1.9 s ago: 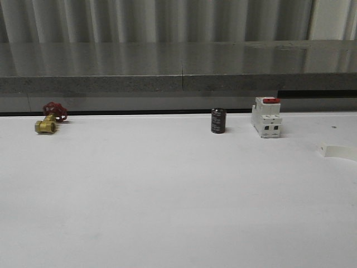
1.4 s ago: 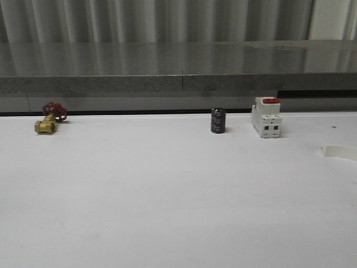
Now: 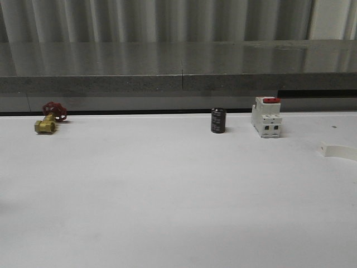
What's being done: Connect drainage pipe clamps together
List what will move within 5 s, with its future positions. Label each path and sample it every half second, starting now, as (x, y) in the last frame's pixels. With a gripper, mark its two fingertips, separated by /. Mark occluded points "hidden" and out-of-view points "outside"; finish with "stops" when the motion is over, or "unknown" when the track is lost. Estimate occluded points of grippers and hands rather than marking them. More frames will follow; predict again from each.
robot's left gripper: outside outside outside outside (46, 155)/(55, 154) (49, 160)/(62, 158) (47, 140)/(66, 136) (7, 75)/(7, 75) outside outside outside

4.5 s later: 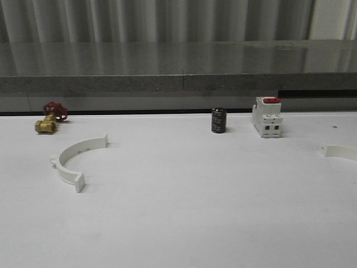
white half-ring pipe clamp: (343, 152) (343, 152) (343, 152) (343, 152) (343, 152) (343, 152) (344, 142) (272, 126) (219, 137) (166, 149) (113, 161)
robot's right gripper: outside outside outside outside outside outside outside (287, 133)/(302, 135) (210, 134)/(224, 137) (156, 149)/(168, 152) (129, 164)/(140, 166)

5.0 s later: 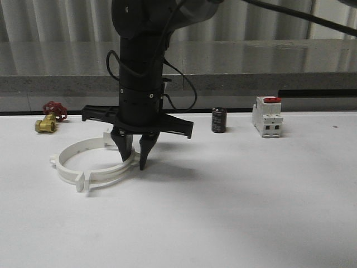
robot's right gripper: (129, 164)/(140, 166) (120, 161)/(143, 167) (132, 117)/(135, 117) (194, 64)/(194, 64) (313, 38)/(313, 38) outside outside outside outside outside outside

